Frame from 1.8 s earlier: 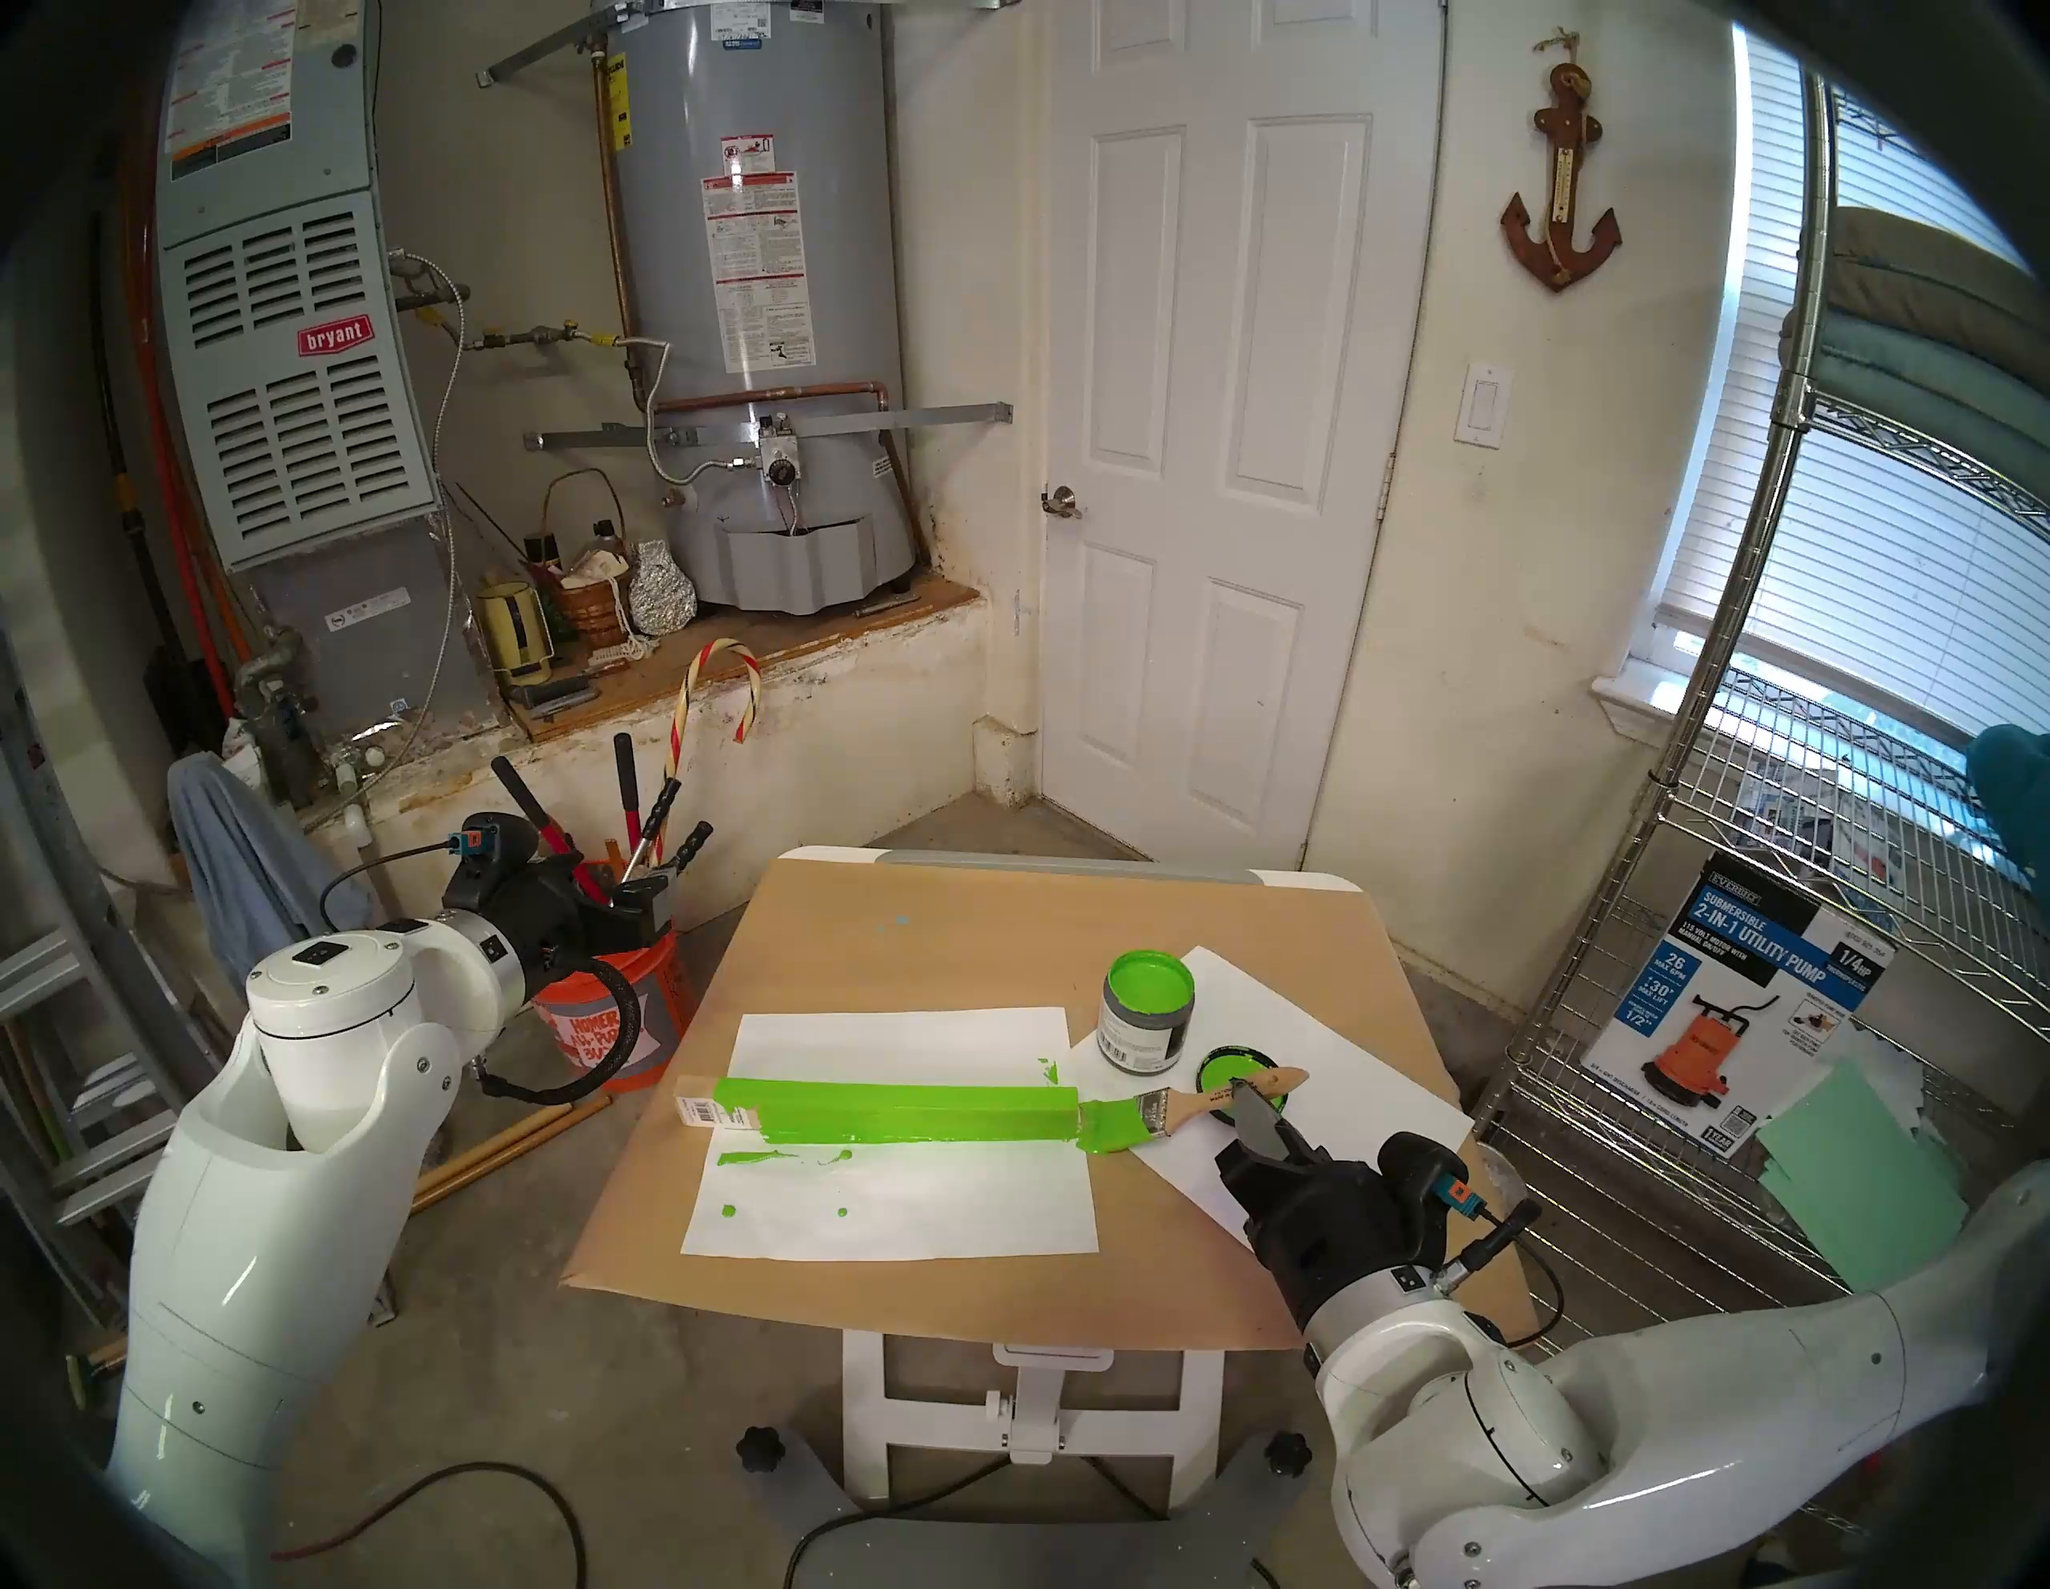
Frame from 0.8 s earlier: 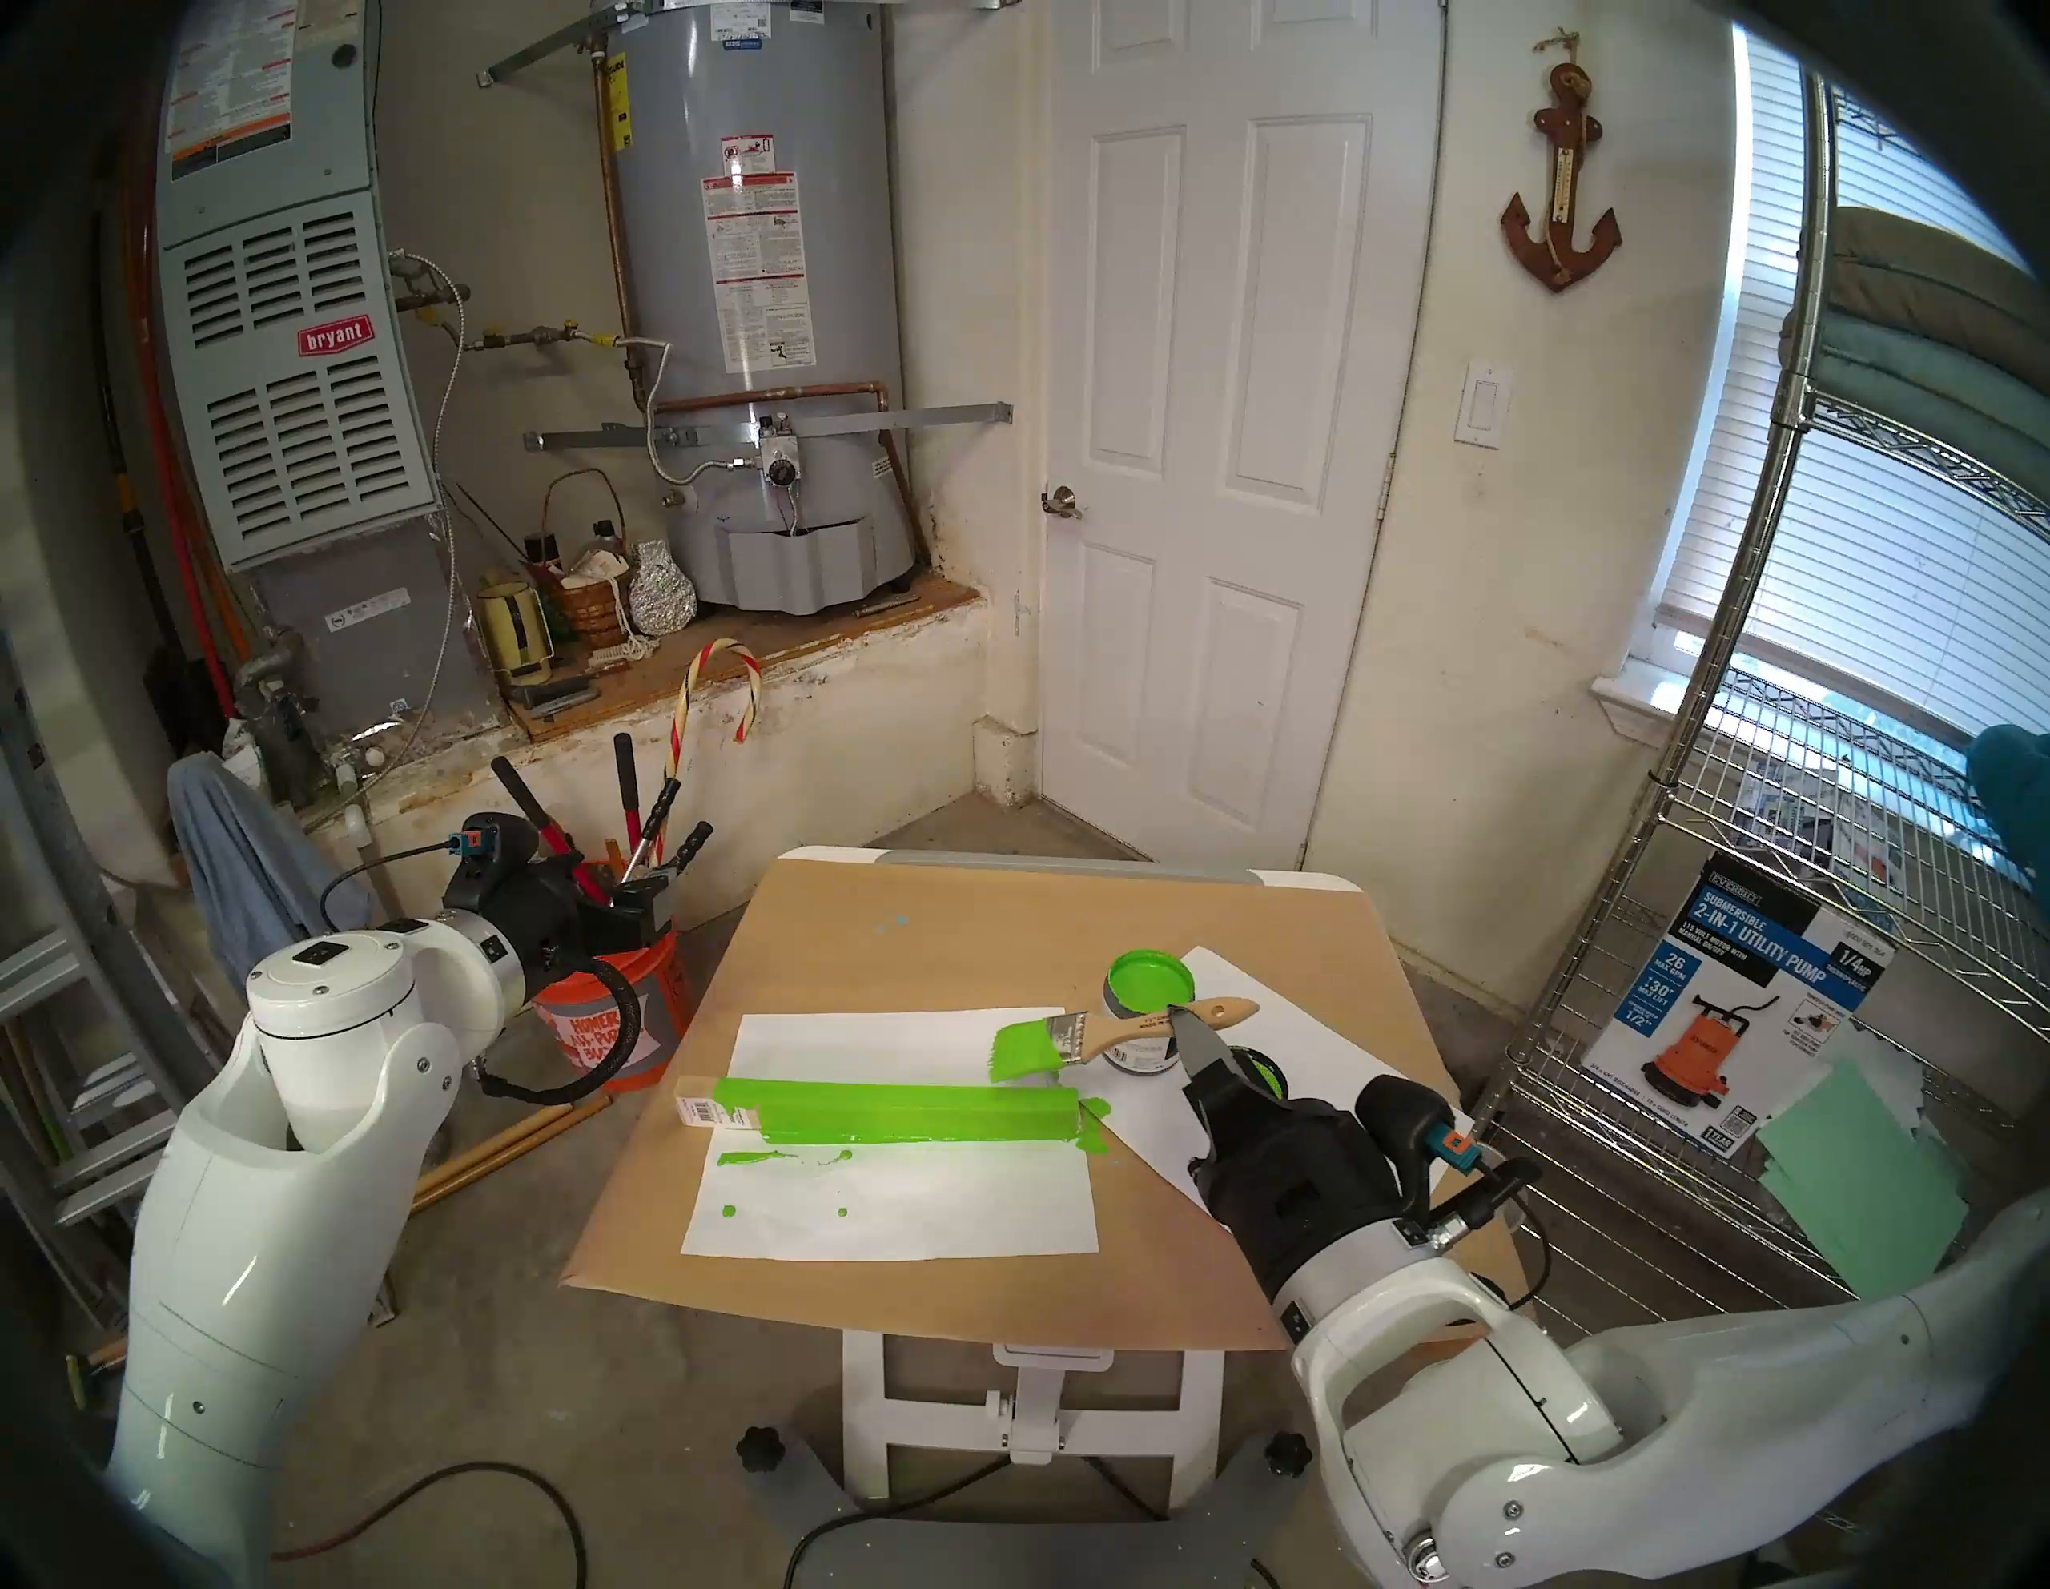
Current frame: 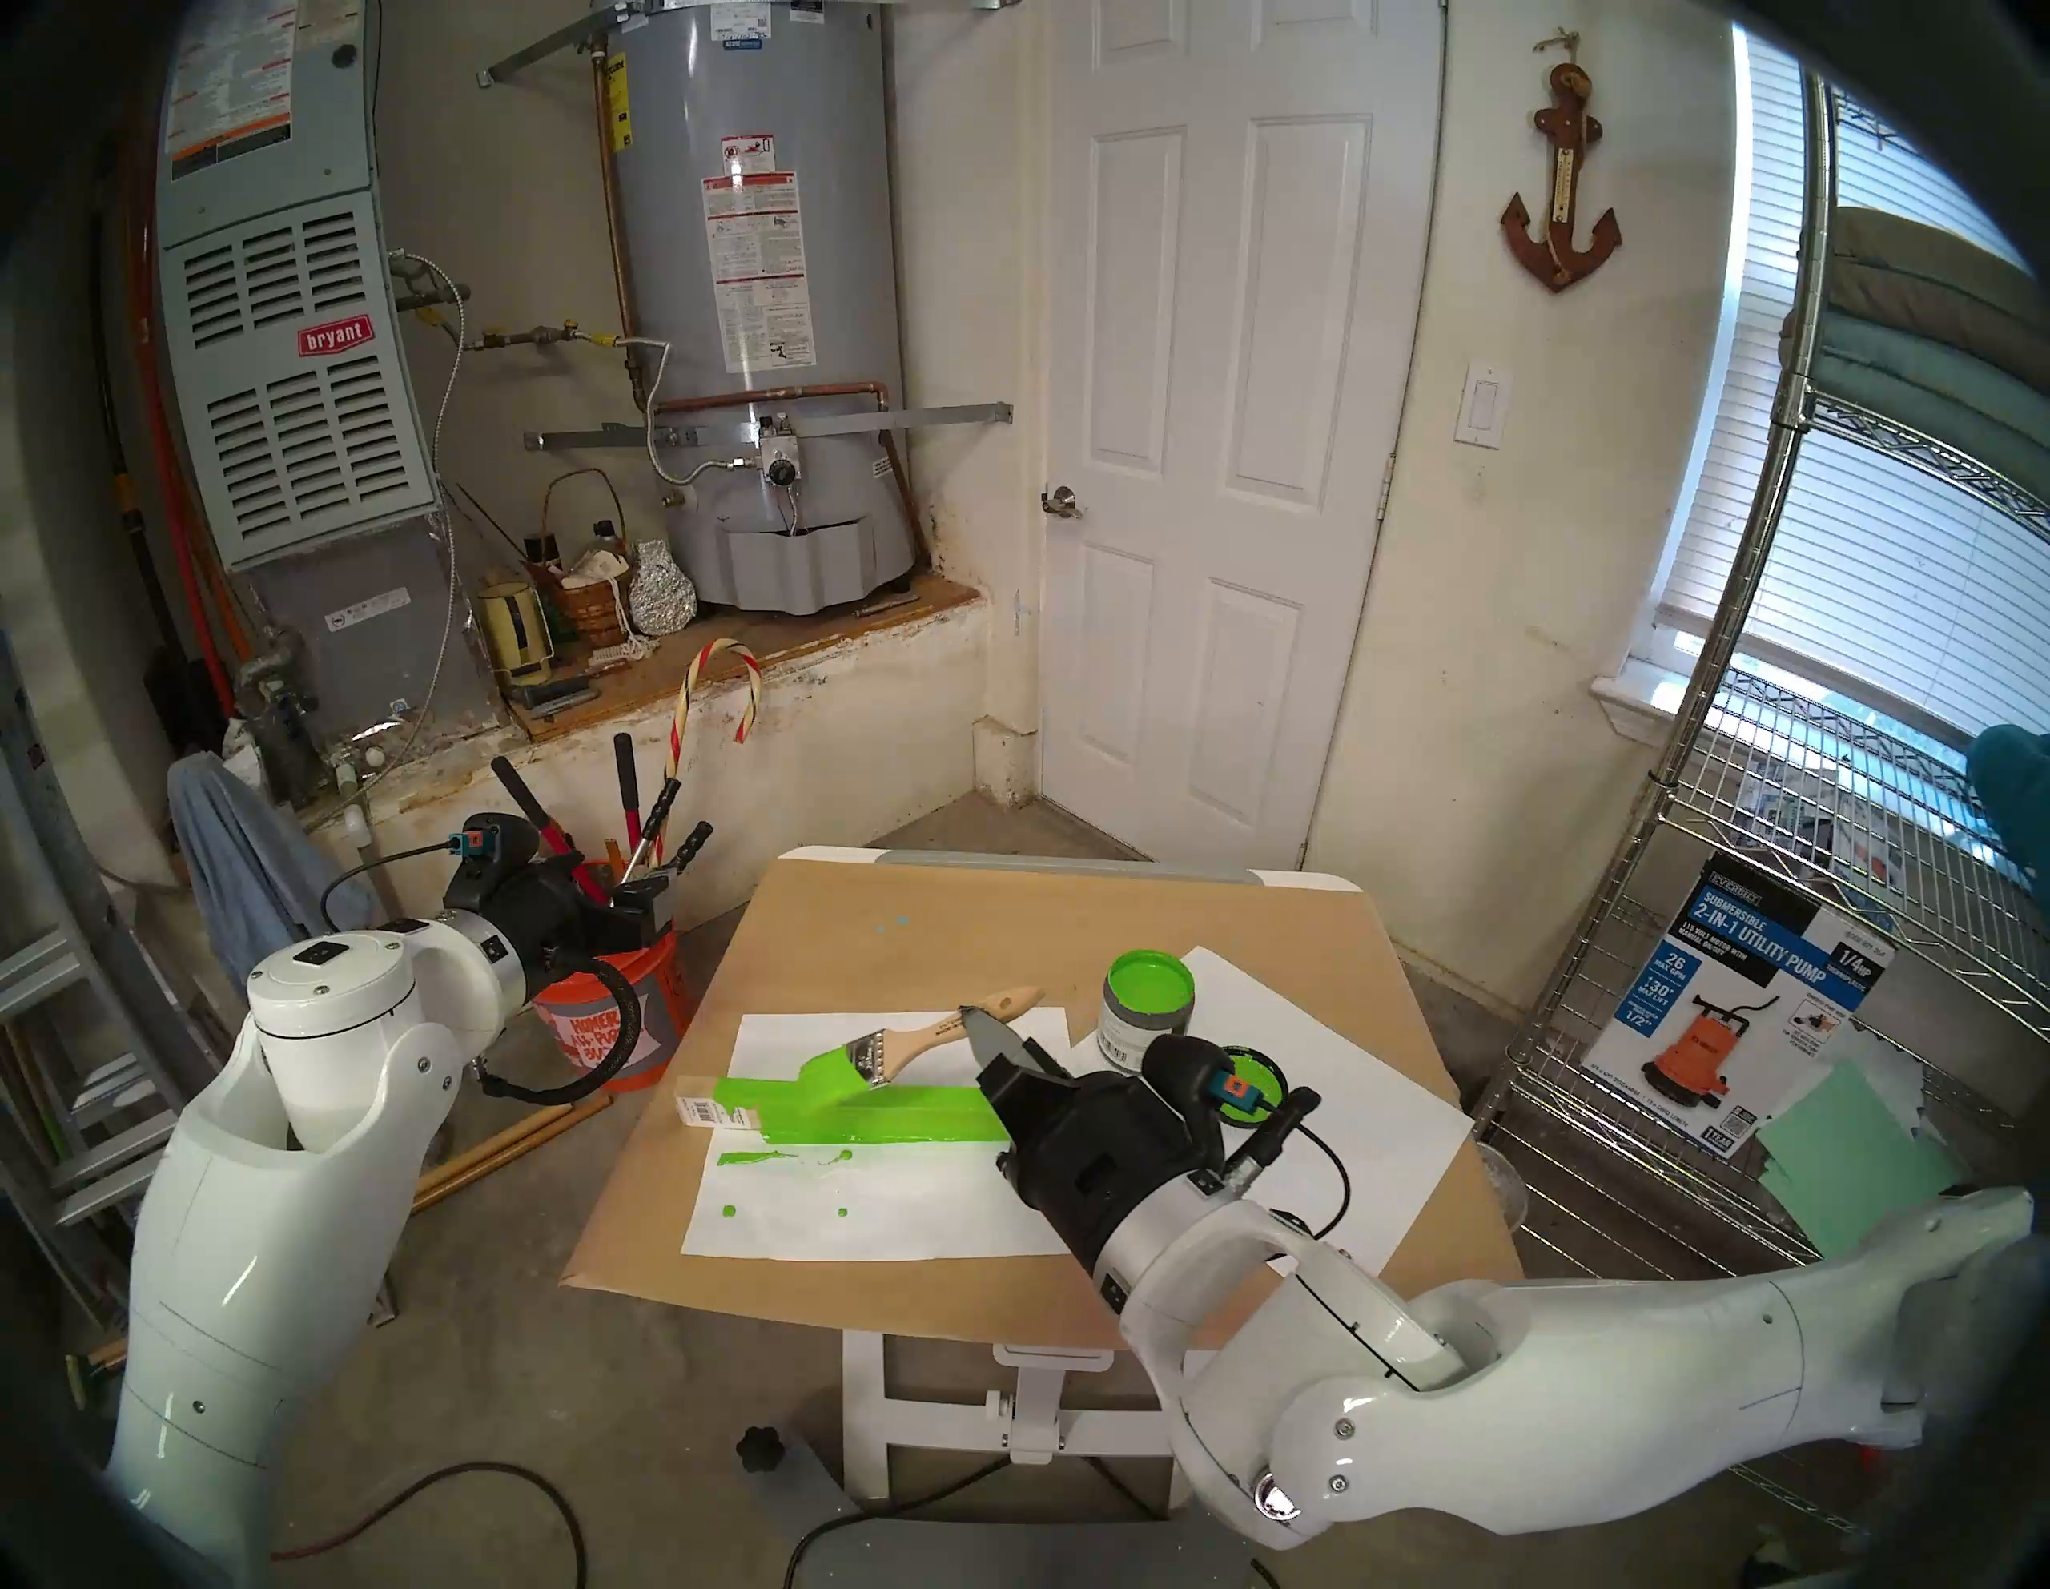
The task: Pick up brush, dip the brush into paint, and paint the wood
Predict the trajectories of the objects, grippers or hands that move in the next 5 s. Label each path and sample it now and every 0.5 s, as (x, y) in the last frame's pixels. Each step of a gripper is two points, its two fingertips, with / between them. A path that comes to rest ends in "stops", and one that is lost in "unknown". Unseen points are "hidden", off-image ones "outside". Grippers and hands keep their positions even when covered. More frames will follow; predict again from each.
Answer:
wooden-handled paintbrush: (907, 1044) (810, 1057) (800, 1056) (789, 1055) (778, 1054) (784, 1061) (779, 1060) (769, 1047) (780, 1050) (798, 1057) (828, 1063)
right gripper: (964, 1009)/(977, 1025) (865, 1019)/(878, 1032) (852, 1020)/(866, 1033) (839, 1021)/(854, 1034) (826, 1022)/(842, 1035) (828, 1029)/(845, 1042) (821, 1028)/(840, 1041) (815, 1010)/(834, 1024) (823, 1016)/(842, 1030) (844, 1025)/(862, 1038) (880, 1032)/(897, 1045)

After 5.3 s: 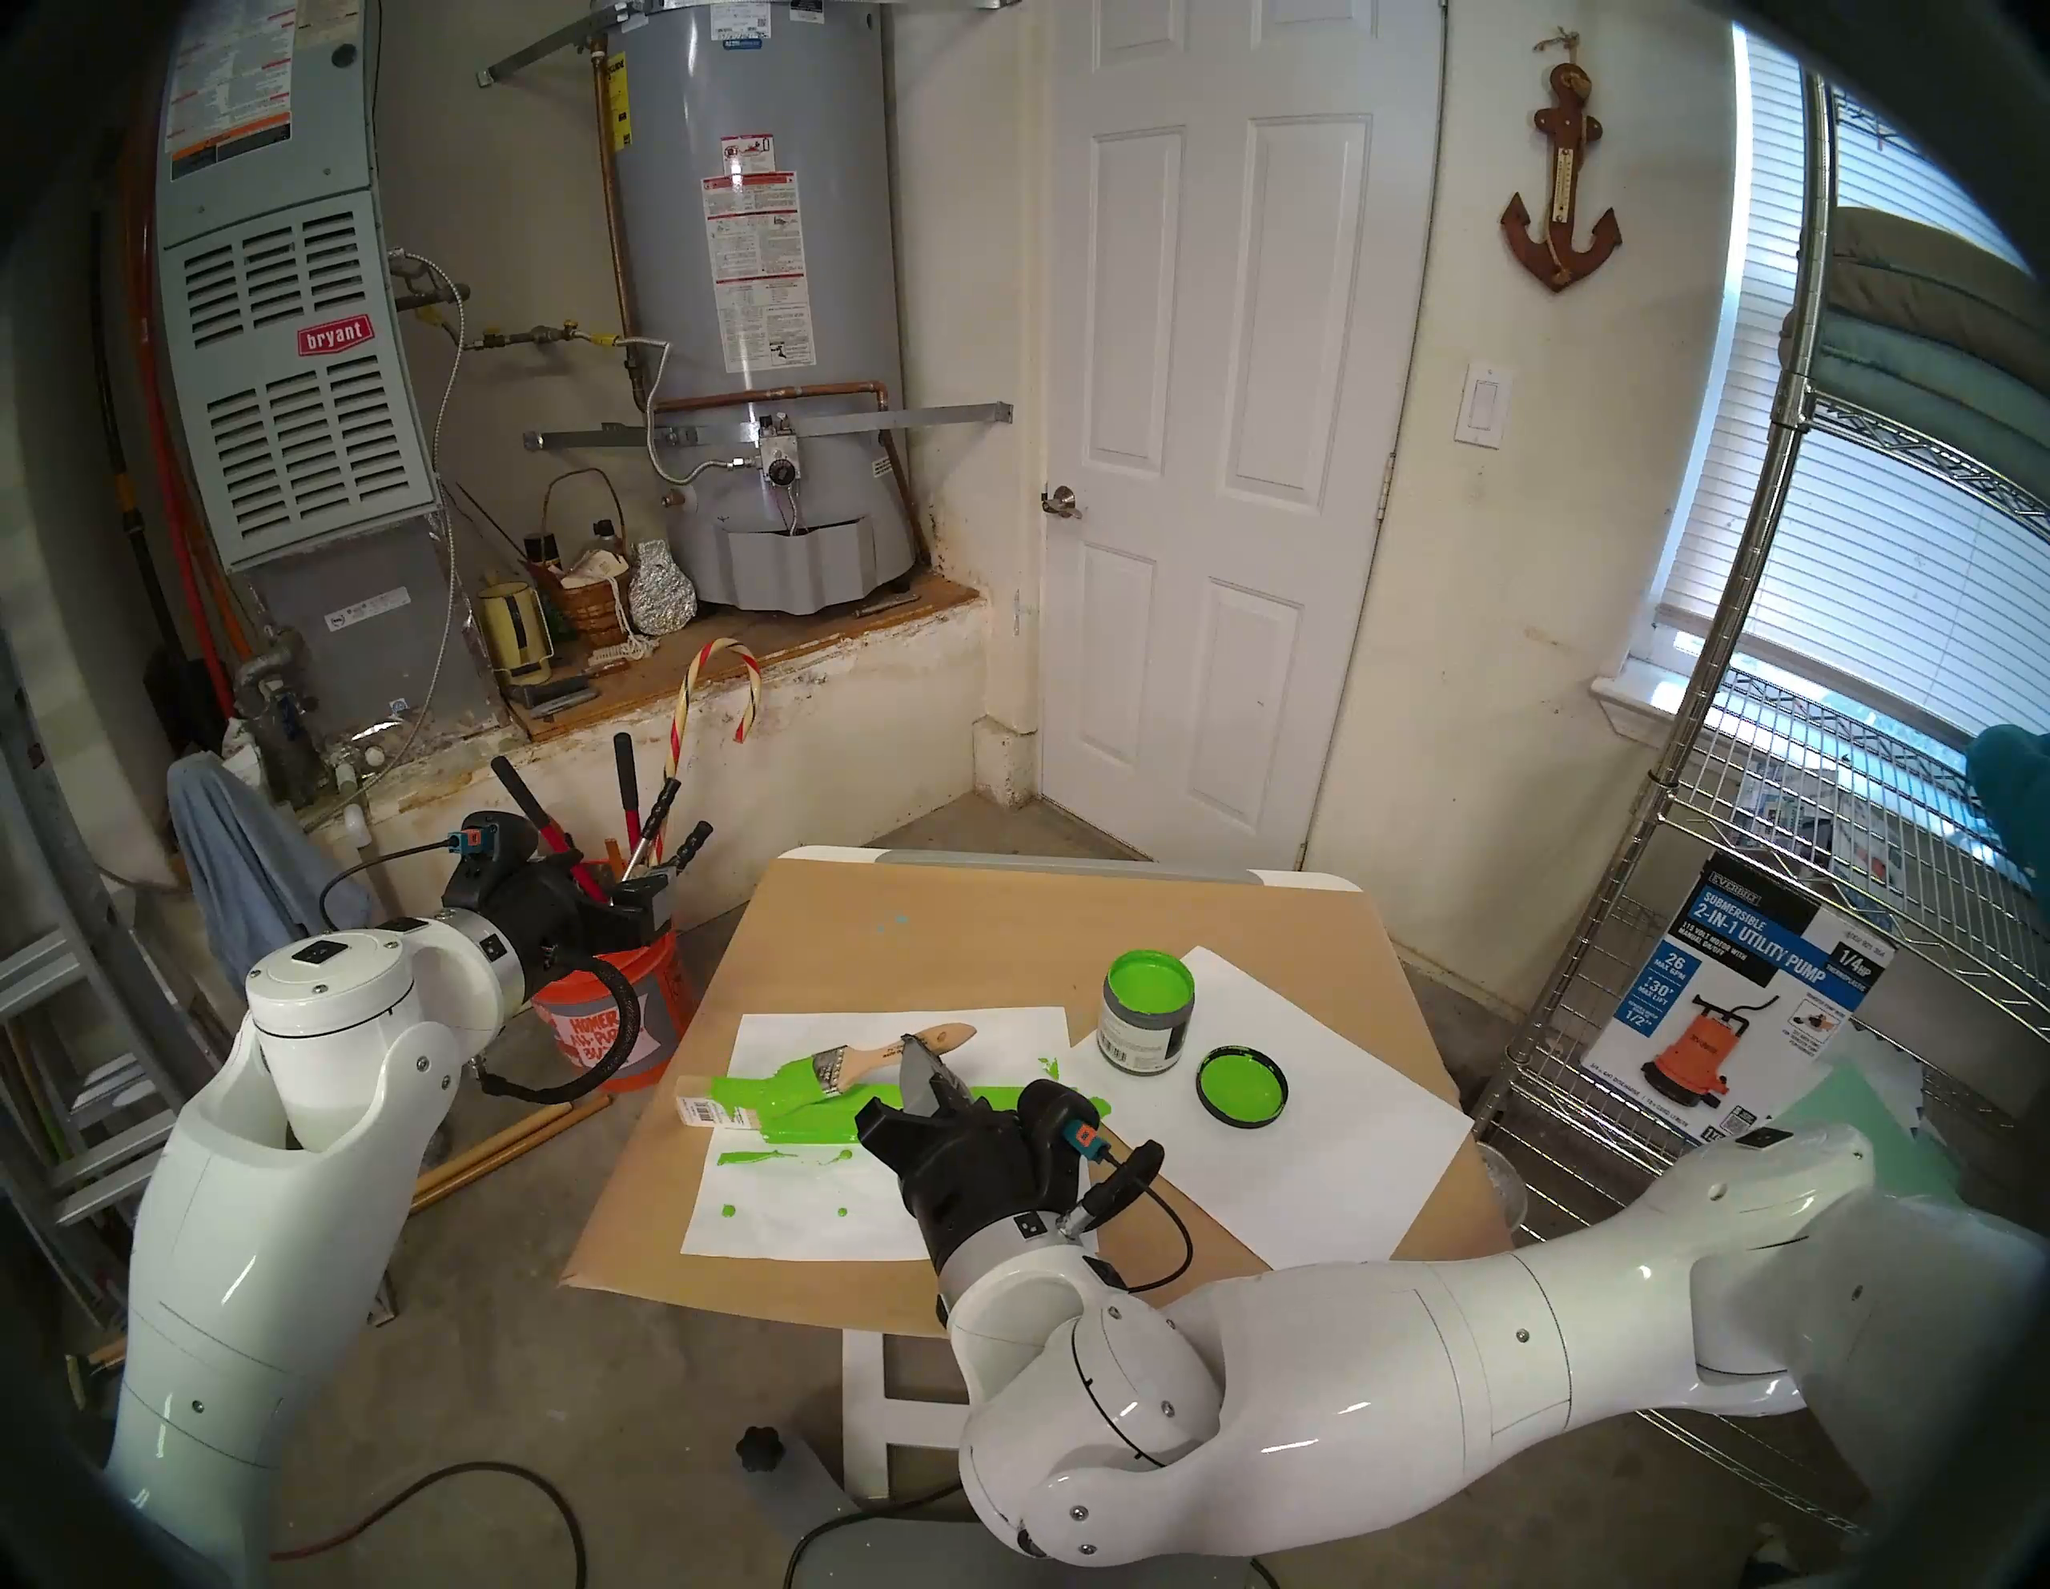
wooden-handled paintbrush: (859, 1067) (910, 1067) (974, 1073) (1028, 1075) (1083, 1076) (1131, 1076) (1156, 1073) (1179, 1057) (1201, 996) (1310, 1035) (1357, 1040)
right gripper: (907, 1038)/(926, 1051) (961, 1041)/(977, 1054) (1019, 1048)/(1038, 1057) (1073, 1051)/(1092, 1062) (1127, 1054)/(1147, 1067) (1179, 1057)/(1195, 1067) (1201, 1054)/(1217, 1064) (1233, 1032)/(1246, 1044) (1265, 974)/(1278, 987) (1371, 1009)/(1384, 1022) (1417, 1016)/(1430, 1027)

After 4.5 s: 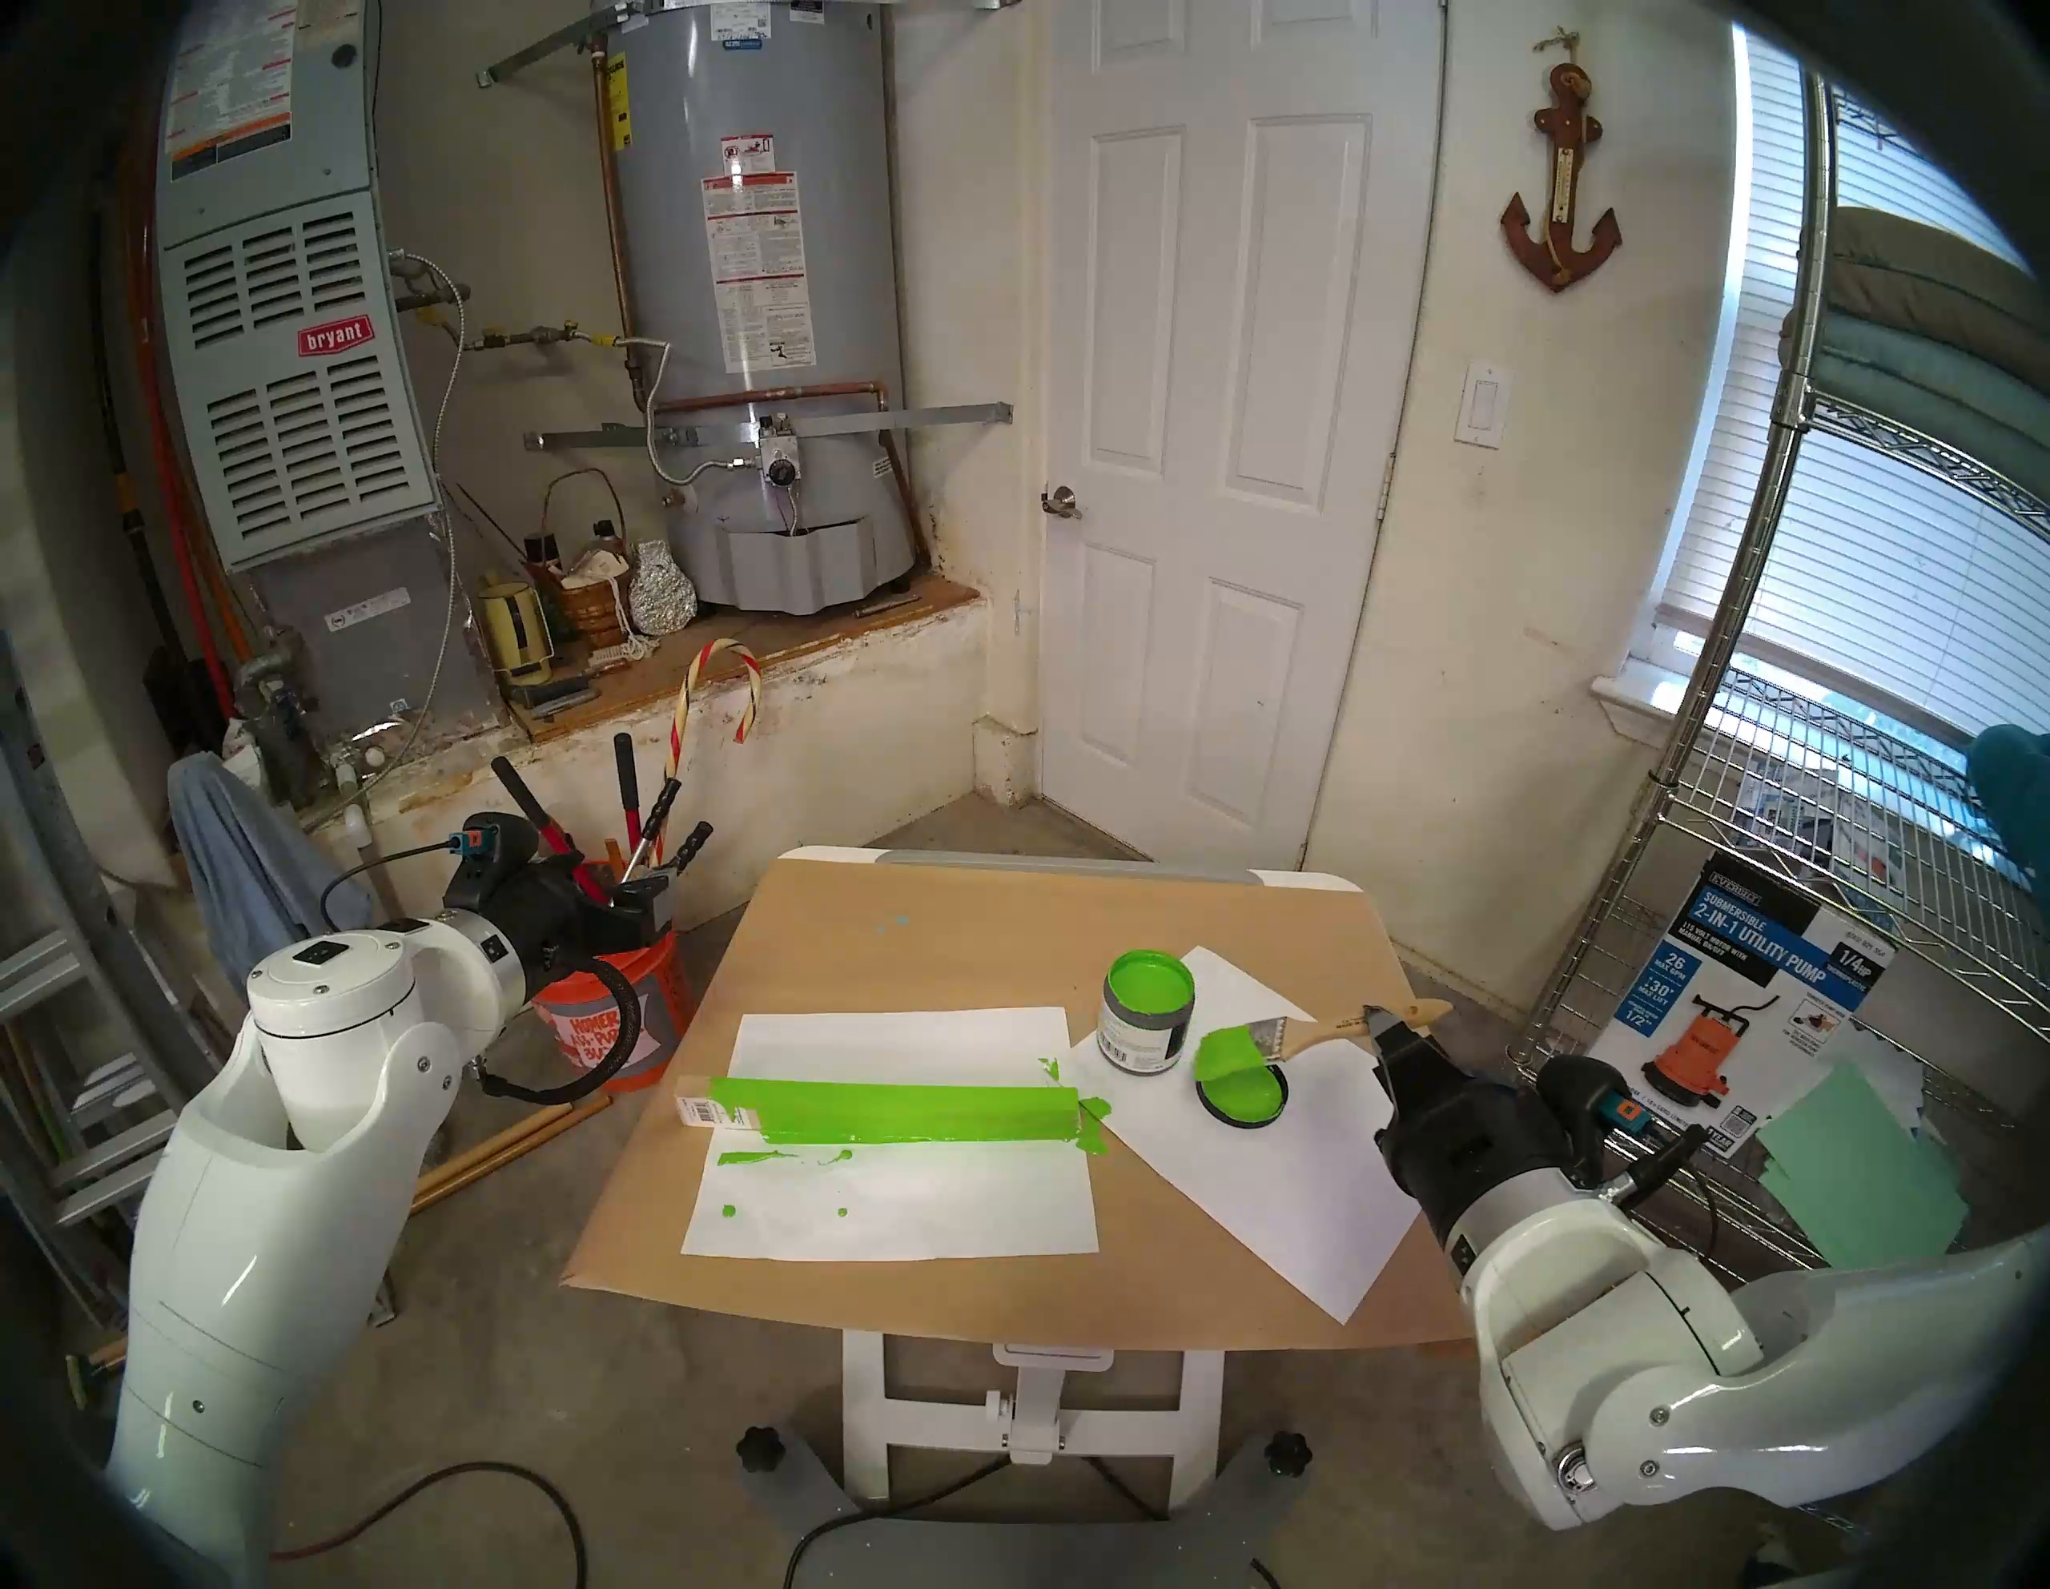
wooden-handled paintbrush: (1310, 1035) (1357, 1040) (1403, 1044) (1382, 1044) (1357, 1047) (1349, 1053) (1350, 1050) (1353, 1055) (1344, 1076) stops
right gripper: (1371, 1009)/(1384, 1022) (1417, 1016)/(1430, 1027) (1464, 1022)/(1477, 1032) (1445, 1025)/(1461, 1032) (1421, 1030)/(1442, 1039) (1413, 1042)/(1436, 1051) (1416, 1043)/(1435, 1054) (1417, 1048)/(1433, 1061) (1408, 1068)/(1422, 1079) (1399, 1074)/(1412, 1085) (1390, 1070)/(1403, 1083)

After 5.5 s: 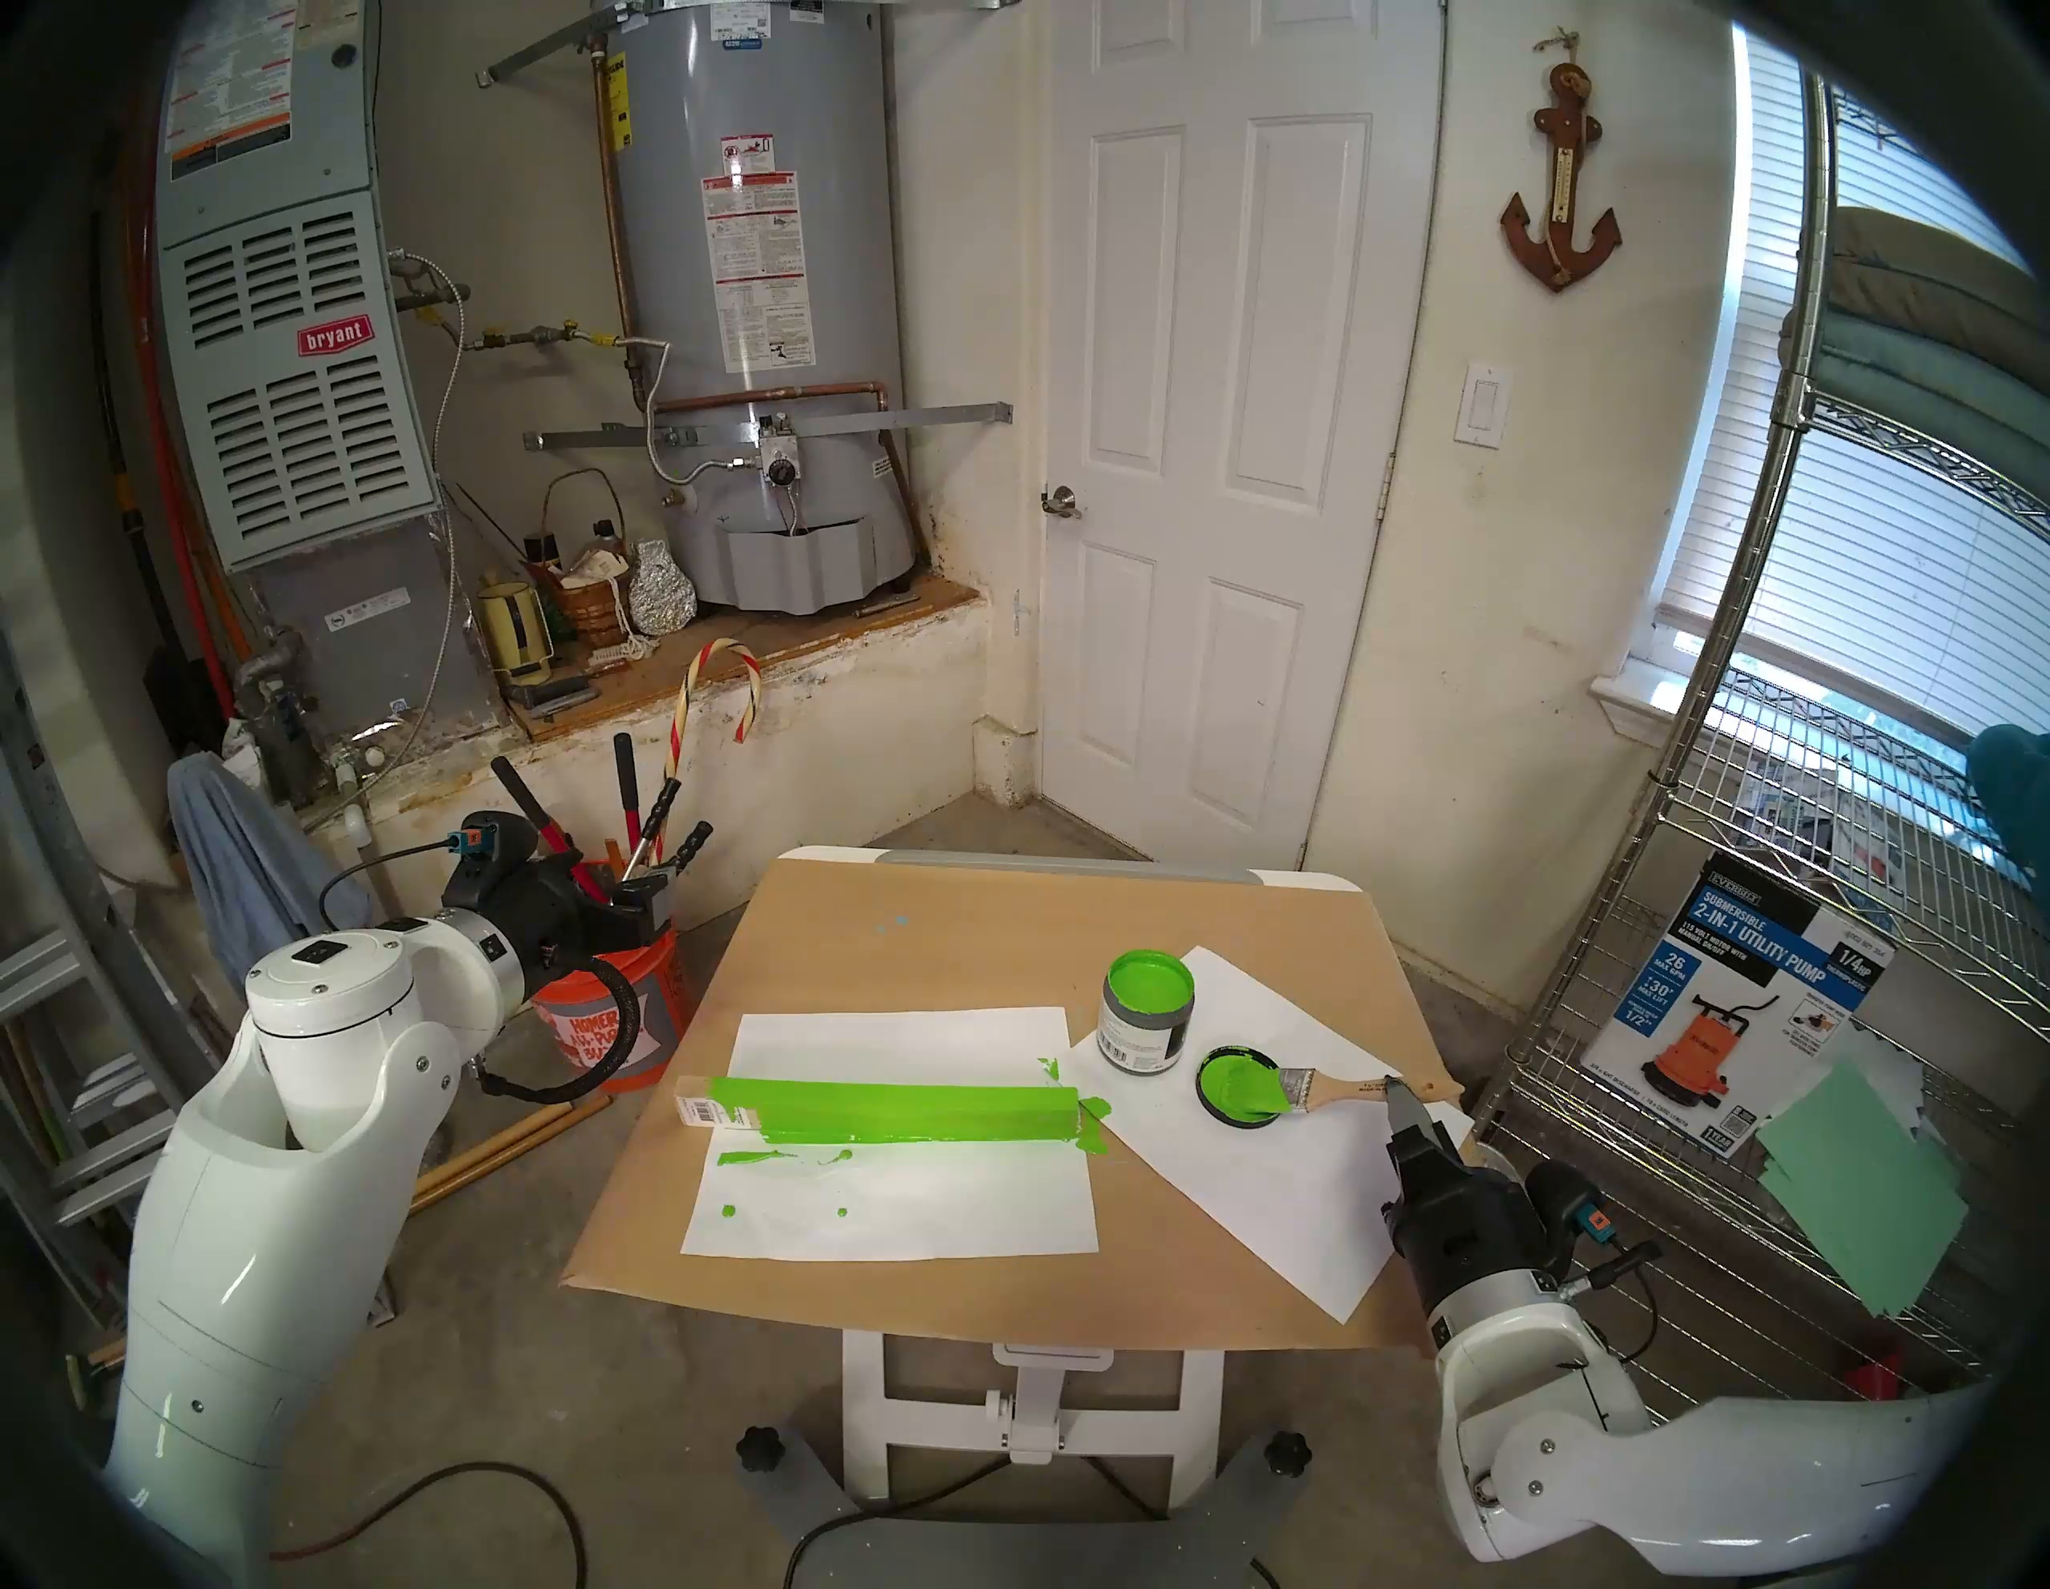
right gripper: (1387, 1080)/(1403, 1089) (1374, 1070)/(1403, 1099) (1393, 1068)/(1415, 1103) (1411, 1067)/(1428, 1108) (1450, 1058)/(1481, 1095) (1443, 1028)/(1504, 1061) (1370, 930)/(1450, 939) (1275, 863)/(1361, 879) (1268, 790)/(1368, 802) (1313, 724)/(1422, 734) (1384, 698)/(1493, 718)

